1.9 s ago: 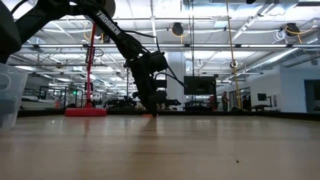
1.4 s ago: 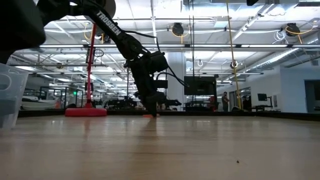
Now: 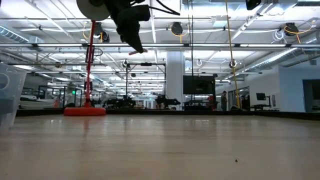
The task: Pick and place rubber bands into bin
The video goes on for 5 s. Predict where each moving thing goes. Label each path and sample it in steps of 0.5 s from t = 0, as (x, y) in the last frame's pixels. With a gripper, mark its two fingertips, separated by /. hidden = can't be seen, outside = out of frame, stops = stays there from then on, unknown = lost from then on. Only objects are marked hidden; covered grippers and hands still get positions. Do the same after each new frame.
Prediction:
orange rubber band: (138, 52) (100, 18) hidden hidden hidden hidden hidden hidden hidden hidden hidden
robot's left gripper: (143, 52)/(143, 52) (109, 22)/(109, 22) outside outside outside outside outside (26, 13)/outside outside outside (65, 25)/(51, 12)
robot's right gripper: outside outside outside outside outside outside outside outside outside outside/(238, 2) (256, 5)/(250, 11)

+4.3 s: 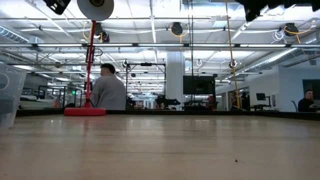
robot's left gripper: outside (64, 14)/outside (67, 37)/(54, 25) (77, 49)/(67, 40) (81, 52)/(73, 44) (83, 54)/(77, 47) stops
robot's right gripper: outside (252, 0)/(246, 6) (260, 12)/(254, 18) (261, 15)/(255, 21) (259, 28)/(253, 33) (248, 41)/(246, 45) (246, 48)/(244, 51) (245, 48)/(243, 52) (245, 49)/(243, 52) (245, 49)/(243, 53) (245, 32)/(243, 36)

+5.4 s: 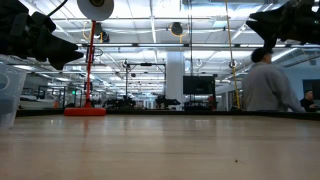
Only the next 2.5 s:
robot's right gripper: (247, 22)/(244, 27) (245, 32)/(243, 37) stops

